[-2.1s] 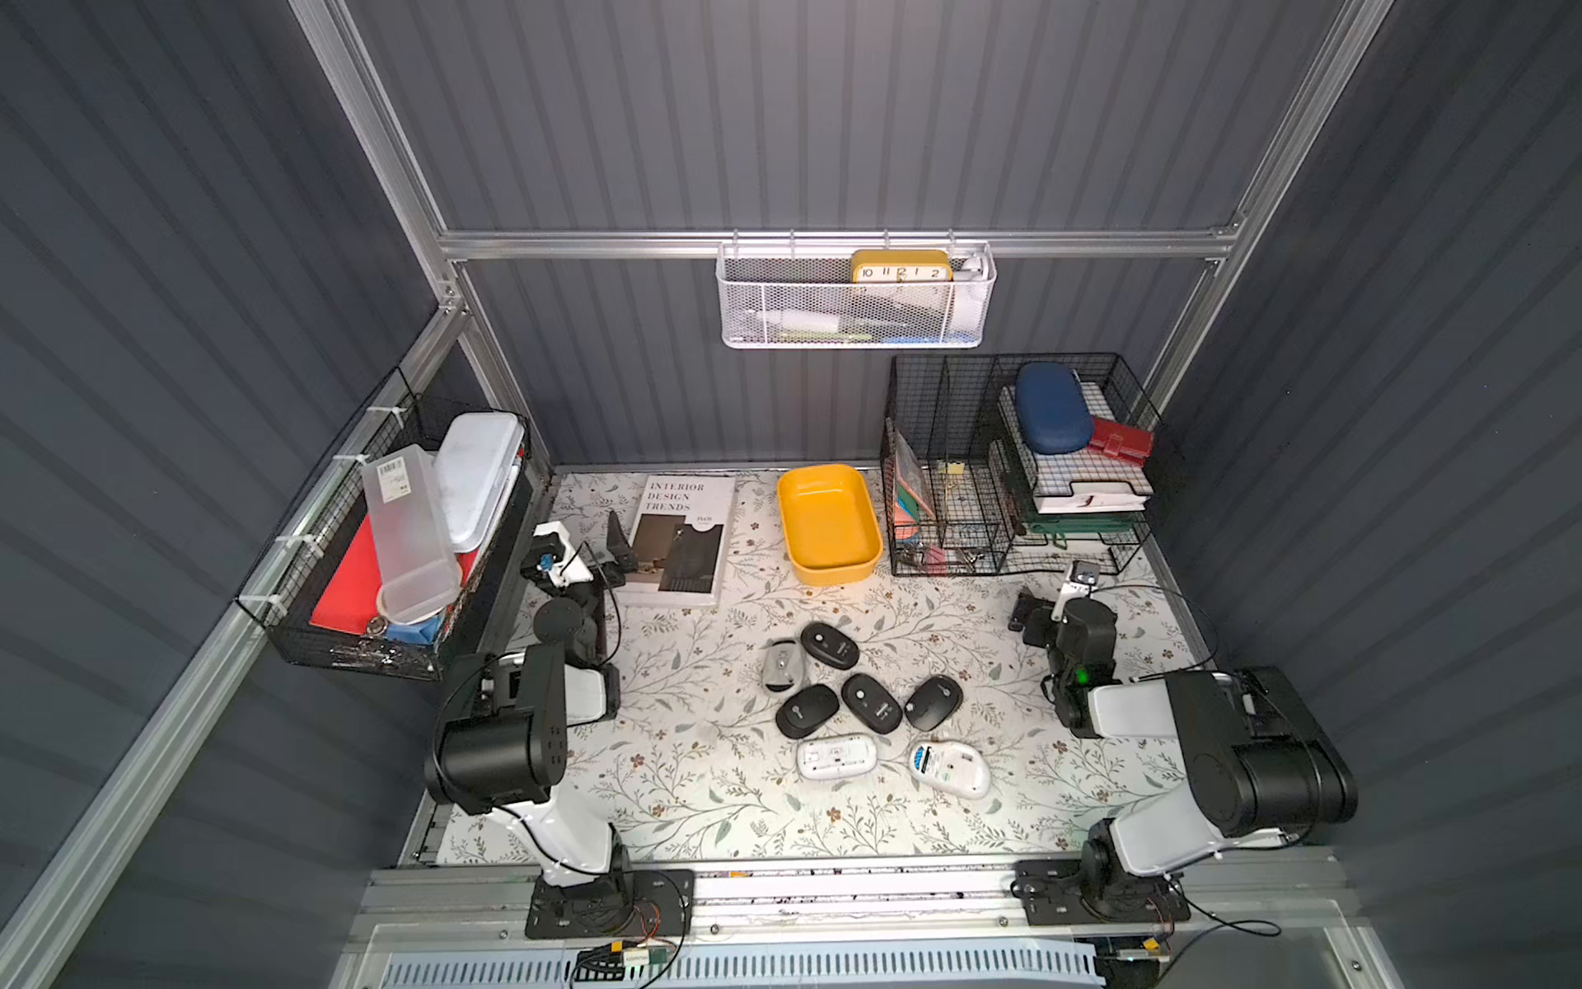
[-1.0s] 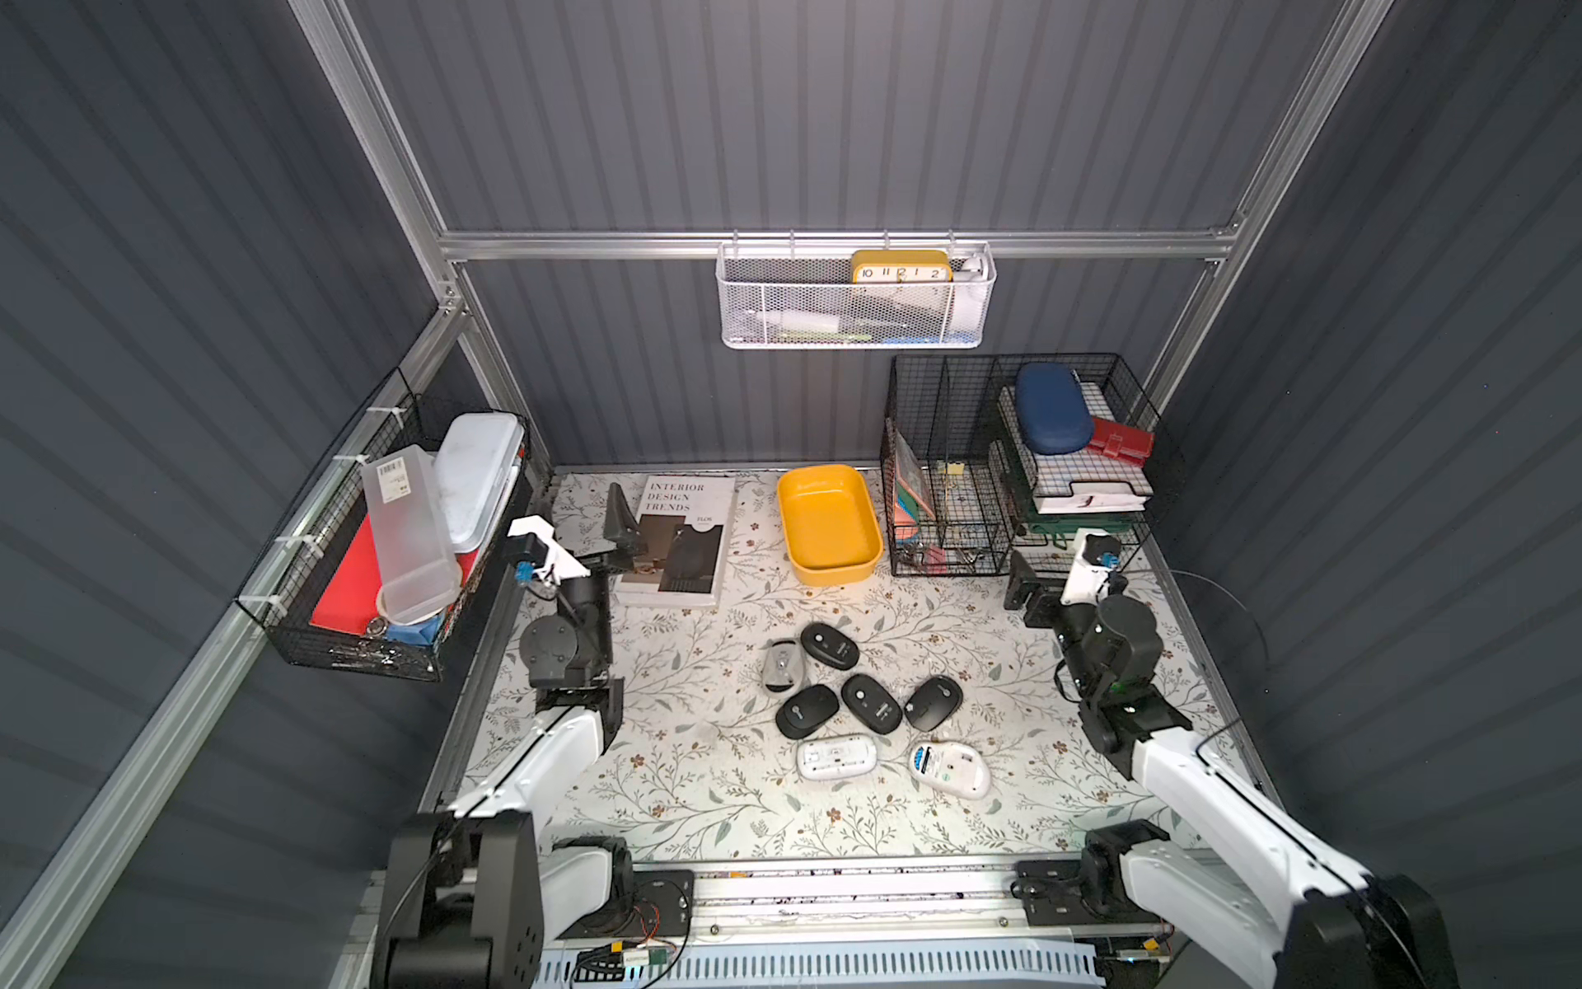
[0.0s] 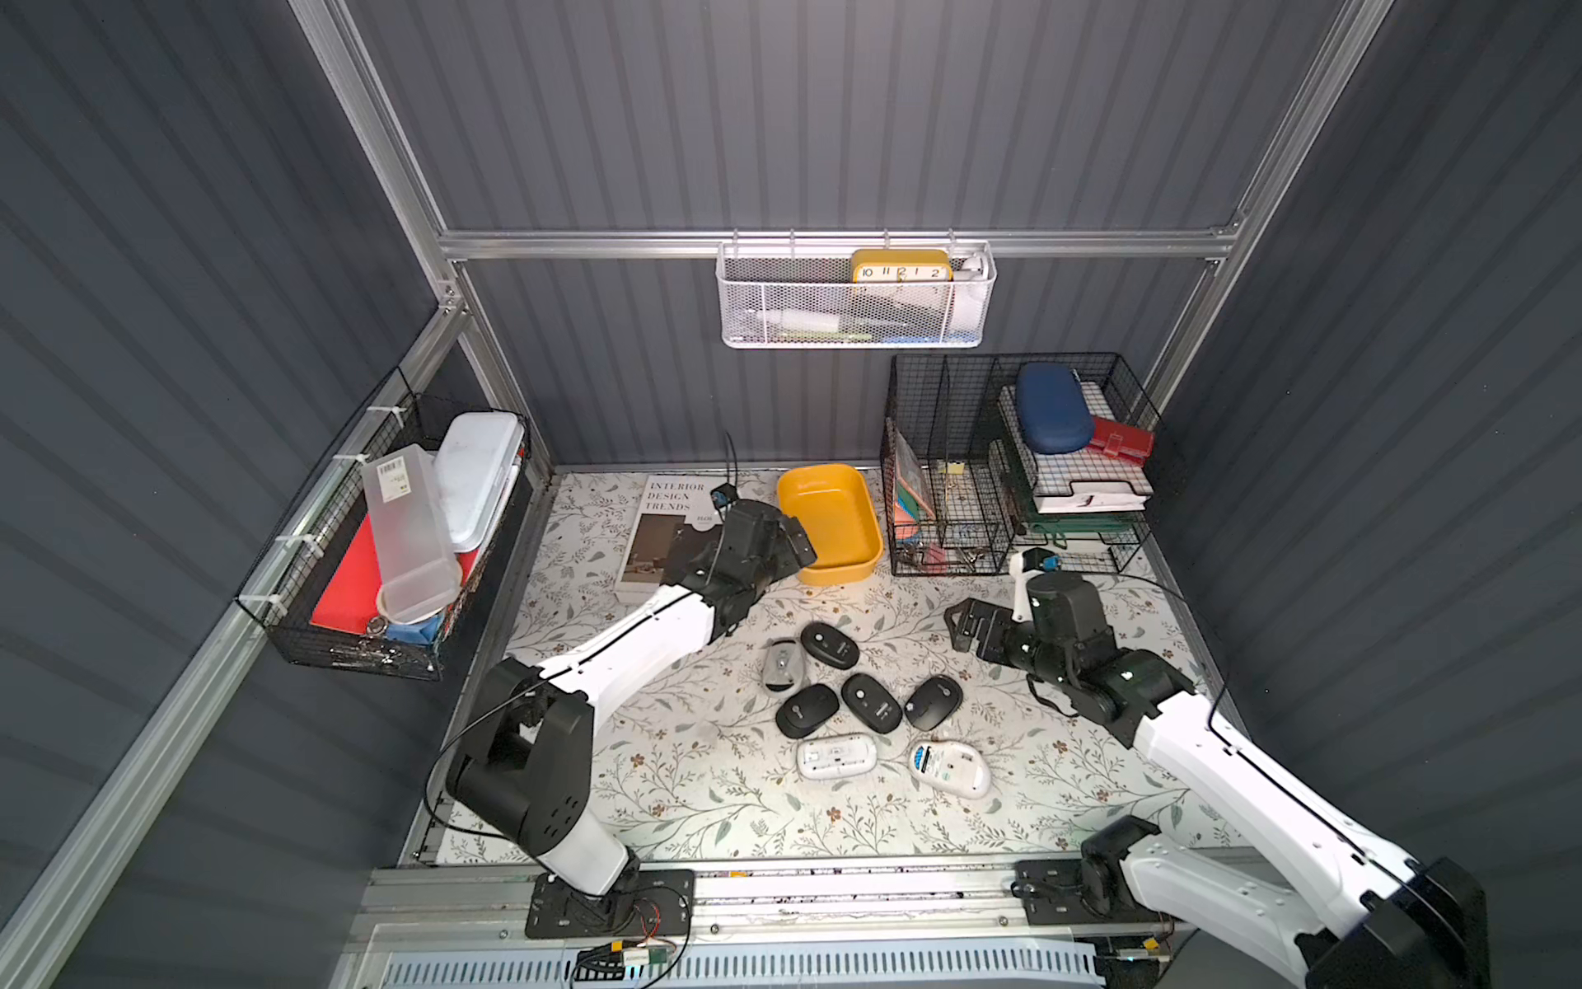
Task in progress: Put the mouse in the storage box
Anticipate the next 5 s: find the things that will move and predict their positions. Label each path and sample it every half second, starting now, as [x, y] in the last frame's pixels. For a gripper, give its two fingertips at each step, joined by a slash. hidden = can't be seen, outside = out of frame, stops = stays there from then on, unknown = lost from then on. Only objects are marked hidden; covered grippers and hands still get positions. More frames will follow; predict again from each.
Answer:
grey mouse: [781, 665] [781, 665] hidden hidden hidden [832, 584] [890, 597] [912, 611] stops
left gripper: [771, 522]/[813, 551] [787, 602]/[841, 639] [759, 678]/[823, 685] [756, 695]/[807, 696] [771, 670]/[811, 669] [813, 577]/[853, 590] [868, 604]/[910, 612] [892, 616]/[933, 626] [899, 618]/[939, 628] [894, 618]/[937, 629] [878, 618]/[939, 635]
right gripper: [947, 613]/[959, 643] [931, 623]/[942, 655] [920, 628]/[930, 660] [917, 629]/[929, 663] [915, 626]/[925, 658] [910, 599]/[925, 629] [917, 565]/[944, 591] [908, 583]/[934, 616] [912, 589]/[930, 625] stops

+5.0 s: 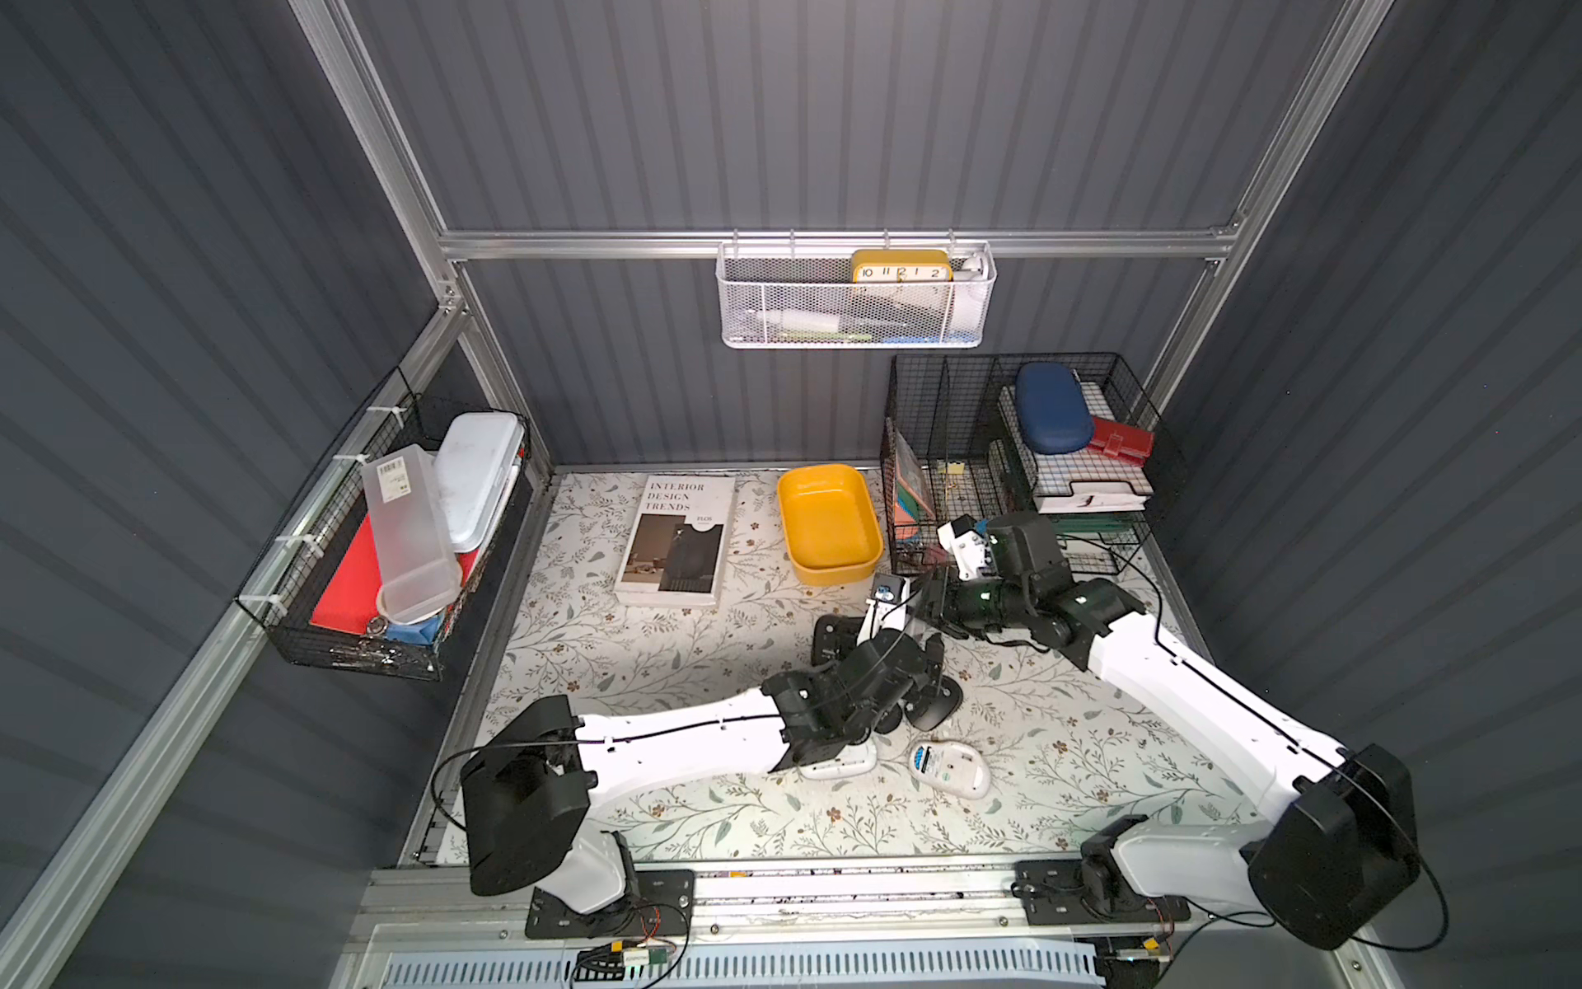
grey mouse: [917, 613] [890, 566] hidden hidden hidden hidden hidden hidden [838, 532] stops
left gripper: [878, 618]/[939, 635] [788, 613]/[885, 608] [712, 550]/[778, 538] [654, 508]/[700, 492] [653, 513]/[699, 499] [653, 512]/[697, 497] [653, 512]/[697, 497] [677, 510]/[715, 509] [761, 529]/[781, 566] [812, 601]/[824, 641] [824, 615]/[829, 662]
right gripper: [907, 596]/[922, 621] [890, 546]/[905, 571] [836, 506]/[856, 534] [790, 492]/[817, 521] [783, 516]/[812, 542] [786, 519]/[815, 544] [782, 513]/[820, 544] [810, 494]/[842, 532] [903, 509]/[921, 551] [899, 577]/[915, 611] [886, 602]/[891, 631]

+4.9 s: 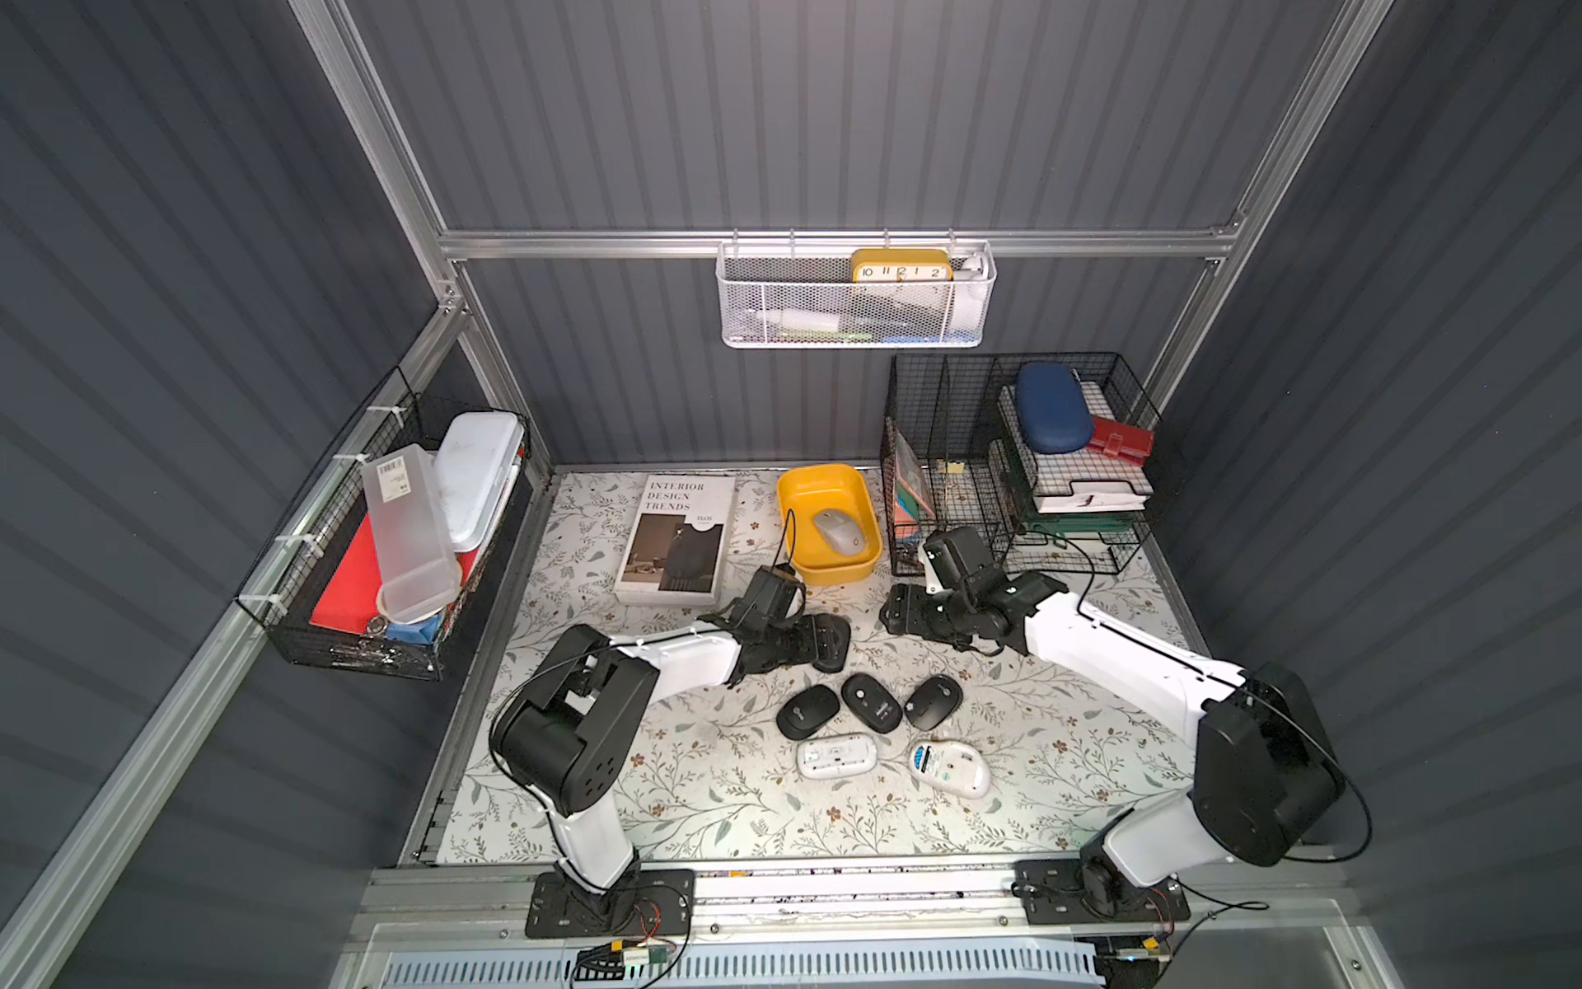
black mouse: [831, 643] [831, 643] [836, 644] [856, 649] [864, 648] [859, 644] [850, 582] hidden hidden [806, 512] [804, 512]
left gripper: [823, 616]/[828, 663] [828, 612]/[831, 661] [836, 610]/[838, 659] [858, 621]/[856, 668] [869, 623]/[864, 668] [866, 617]/[859, 664] [863, 558]/[850, 601] [853, 479]/[834, 523] [837, 478]/[821, 519] [818, 492]/[815, 532] [808, 493]/[815, 538]
right gripper: [885, 601]/[890, 630] [888, 604]/[893, 634] [893, 606]/[898, 635] [897, 606]/[901, 635] [905, 604]/[906, 633] [911, 601]/[911, 631] [920, 597]/[920, 629] [934, 600]/[934, 632] stops

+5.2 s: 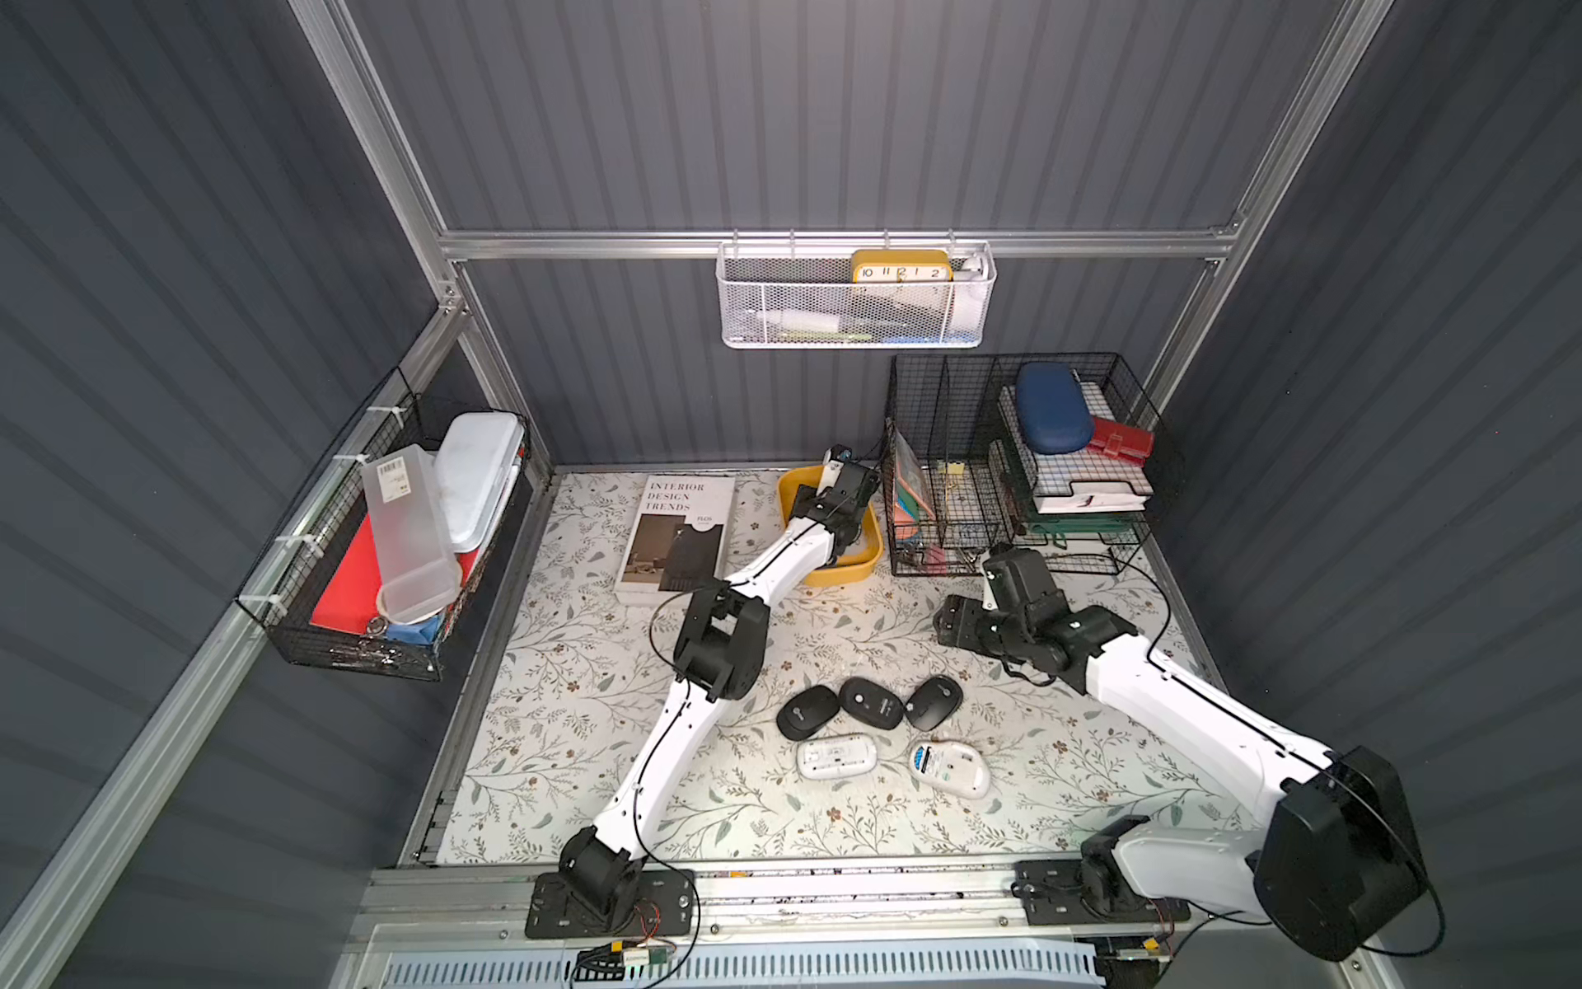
black mouse: [932, 702] [932, 702] [932, 702] [932, 702] [932, 702] [932, 702] [932, 702] [930, 695] [918, 639] [888, 577] [858, 532]
left gripper: [806, 490]/[816, 539] [808, 484]/[828, 537] [820, 469]/[847, 506] [828, 481]/[855, 511] [826, 551]/[863, 551] [819, 557]/[857, 555] [814, 560]/[853, 557] [808, 560]/[848, 557] [790, 551]/[829, 541] [777, 548]/[813, 533] [771, 549]/[803, 533]
right gripper: [939, 608]/[939, 640] [940, 609]/[940, 641] [941, 619]/[942, 652] [937, 655]/[939, 696] [920, 677]/[929, 722] [905, 681]/[958, 713] [902, 684]/[966, 710] [903, 680]/[960, 702] [894, 626]/[948, 647] [867, 565]/[913, 582] [827, 517]/[865, 533]

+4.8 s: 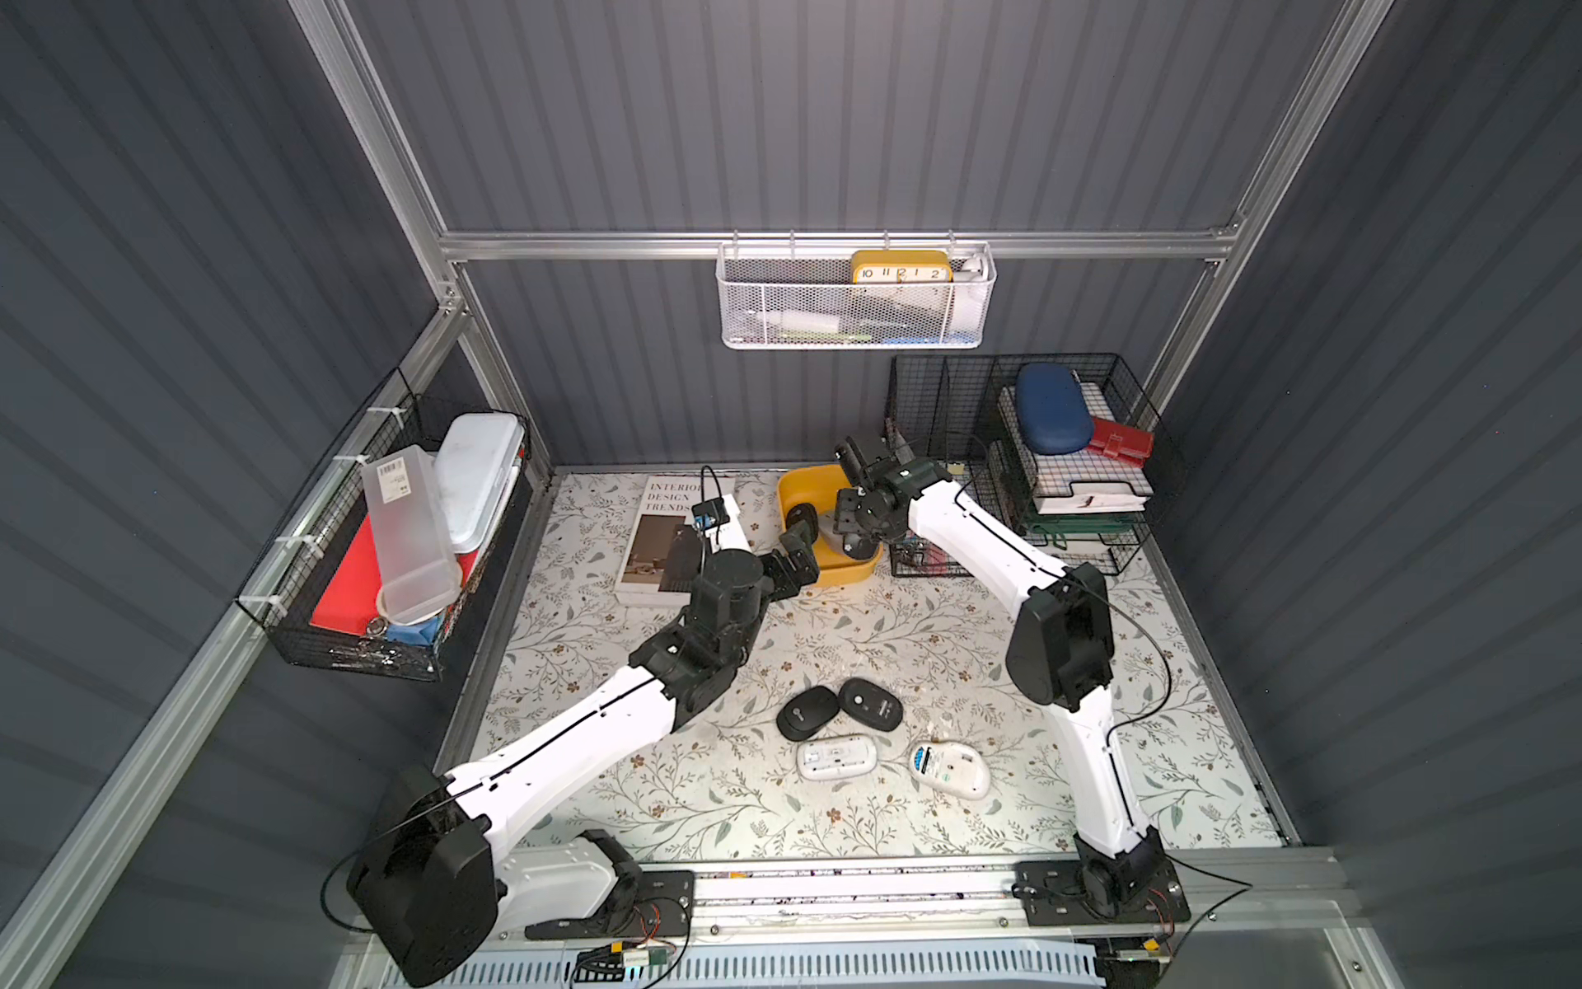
black mouse: [858, 532] hidden hidden [801, 512] stops
white mouse with blue label: [949, 769] [949, 769] [949, 769] [949, 769] [949, 769] [949, 769] [949, 769] [949, 769] [946, 767] [923, 751] [928, 717]
left gripper: [771, 549]/[803, 532] [771, 549]/[803, 536] [769, 551]/[801, 537] [770, 551]/[802, 538] [792, 561]/[828, 548] [852, 594]/[892, 589] [864, 597]/[904, 592] [857, 601]/[897, 596] stops
right gripper: [838, 519]/[878, 534] [805, 513]/[840, 530] [795, 508]/[829, 527] [794, 507]/[834, 530] [843, 515]/[877, 545] [933, 600]/[965, 633] [973, 715]/[1032, 756] [949, 744]/[1003, 796] [936, 741]/[988, 790] [929, 731]/[963, 763] [931, 701]/[960, 733]

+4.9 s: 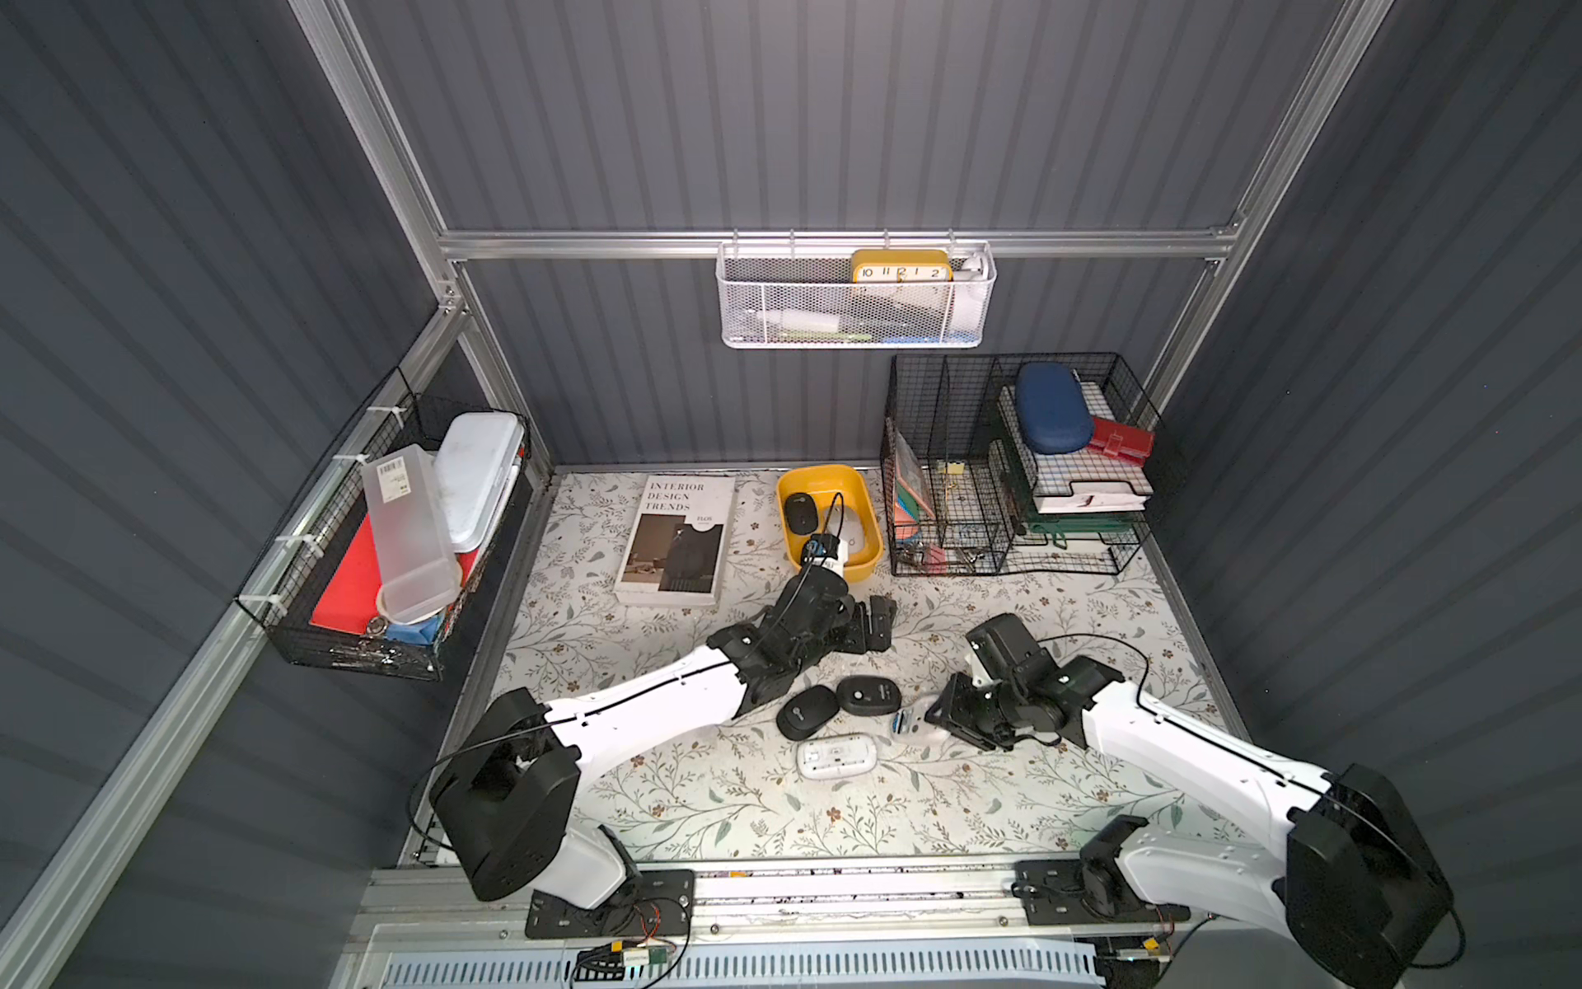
white mouse with blue label: [927, 727] [938, 653] [922, 576] [898, 546] [873, 530] [857, 525] [853, 524] [846, 503] hidden hidden hidden
left gripper: [853, 601]/[892, 598] [840, 590]/[887, 587] [823, 549]/[873, 561] [831, 534]/[878, 535] [835, 523]/[880, 523] [829, 520]/[871, 517] [826, 519]/[864, 517] [823, 496]/[850, 491] [823, 466]/[850, 464] [830, 475]/[859, 475] [825, 497]/[856, 505]
right gripper: [929, 710]/[959, 742] [942, 645]/[965, 675] [927, 579]/[949, 606] [905, 551]/[927, 576] [885, 537]/[905, 560] [870, 530]/[892, 555] [868, 529]/[890, 562] [893, 536]/[920, 566] [951, 562]/[965, 605] [963, 590]/[974, 632] [964, 597]/[972, 641]

